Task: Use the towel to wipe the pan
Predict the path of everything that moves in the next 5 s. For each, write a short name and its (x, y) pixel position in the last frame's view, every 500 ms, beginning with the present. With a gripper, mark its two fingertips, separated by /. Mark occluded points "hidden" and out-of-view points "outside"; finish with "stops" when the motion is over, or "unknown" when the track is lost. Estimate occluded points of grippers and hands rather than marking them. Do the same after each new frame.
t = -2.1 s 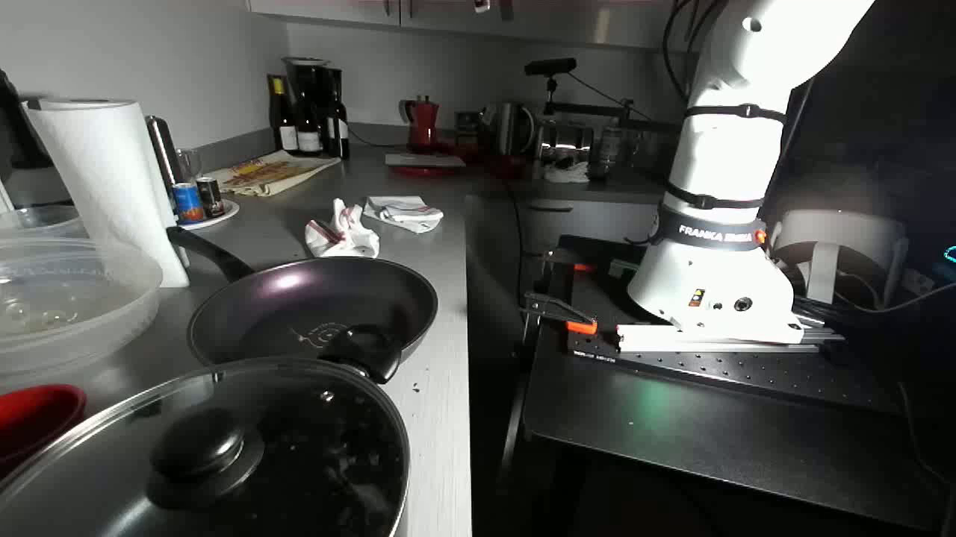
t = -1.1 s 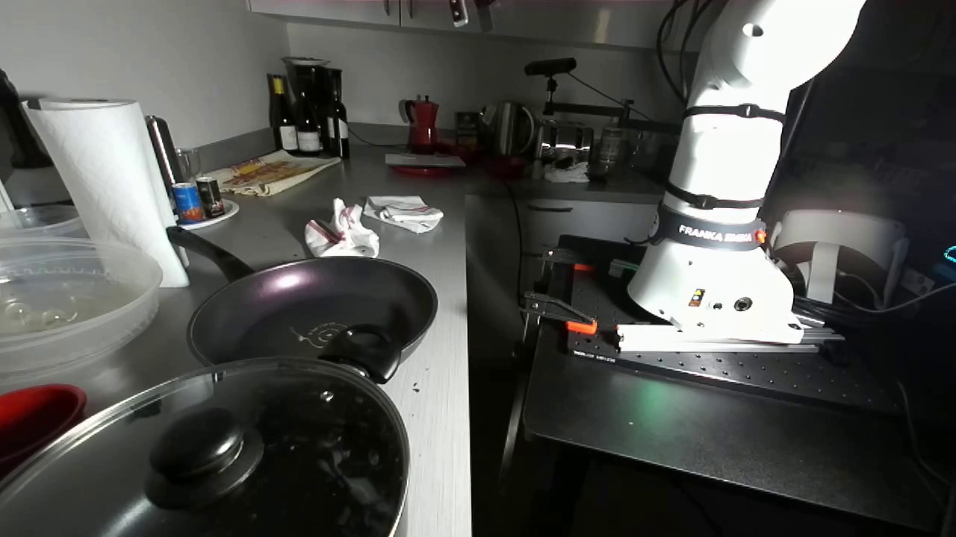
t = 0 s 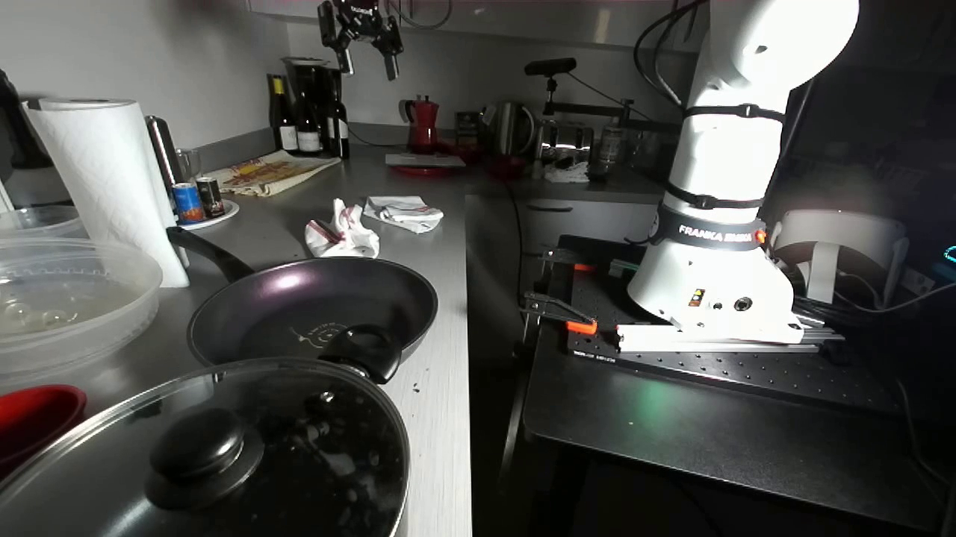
white towel with red stripes: (342, 236) (342, 236) (342, 236) (342, 236) (342, 236) (342, 236) (342, 236) (344, 235) (345, 232) (344, 214) (356, 178)
gripper: (394, 80)/(353, 79) (379, 115)/(335, 115) (376, 169)/(333, 172) (364, 185)/(321, 188) (357, 198)/(314, 202) (366, 218)/(325, 224) (375, 229)/(338, 236) (364, 235)/(348, 238) (356, 234)/(350, 235) (351, 204)/(345, 204) (364, 162)/(358, 163)

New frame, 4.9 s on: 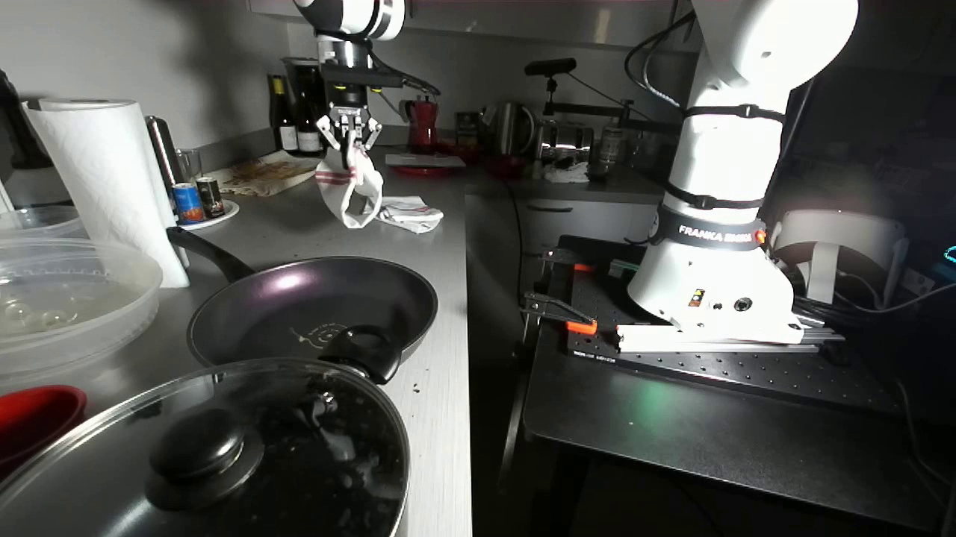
white towel with red stripes: (350, 183) (372, 162) (366, 160) (358, 176) (362, 176) (352, 180) (333, 200) (334, 227) (343, 255) (351, 282) (343, 290)
gripper: (358, 171)/(352, 172) (376, 145)/(371, 146) (365, 142)/(361, 145) (353, 158)/(350, 161) (357, 158)/(355, 161) (352, 164)/(350, 167) (326, 181)/(325, 184) (328, 217)/(328, 220) (341, 249)/(342, 252) (345, 278)/(346, 281) (338, 288)/(339, 292)

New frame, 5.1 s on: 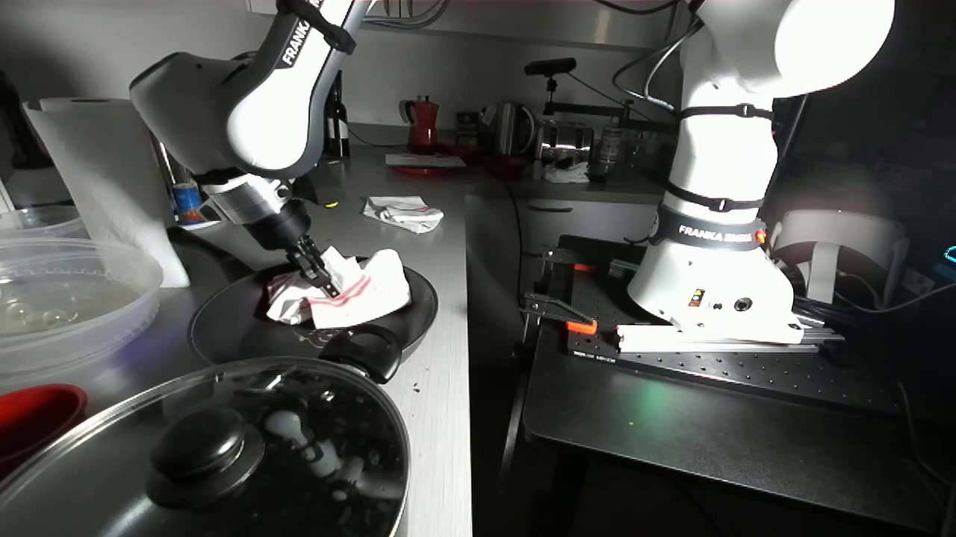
white towel with red stripes: (341, 292) (329, 305) (320, 321) (315, 324) (308, 319) (292, 291) (291, 298) (300, 319) (320, 321) (342, 317) (331, 283)
gripper: (335, 290)/(336, 294) (320, 305)/(323, 309) (313, 330)/(319, 334) (311, 353)/(318, 356) (294, 332)/(300, 336) (283, 286)/(285, 291) (283, 293)/(286, 297) (294, 326)/(298, 330) (314, 351)/(320, 355) (342, 334)/(347, 337) (334, 292)/(337, 295)

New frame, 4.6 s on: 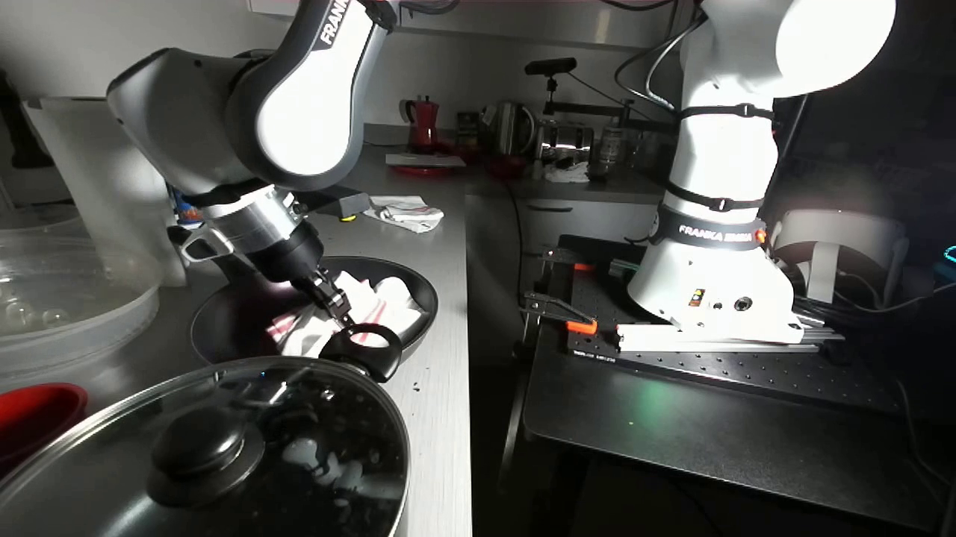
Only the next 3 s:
white towel with red stripes: (347, 316) (327, 275) (309, 230) (314, 185) (328, 195) (334, 233) (336, 245)
gripper: (345, 326)/(349, 329) (327, 281)/(329, 284) (302, 207)/(302, 211) (319, 160)/(316, 162) (329, 179)/(326, 182) (334, 222)/(331, 224) (336, 237)/(327, 244)

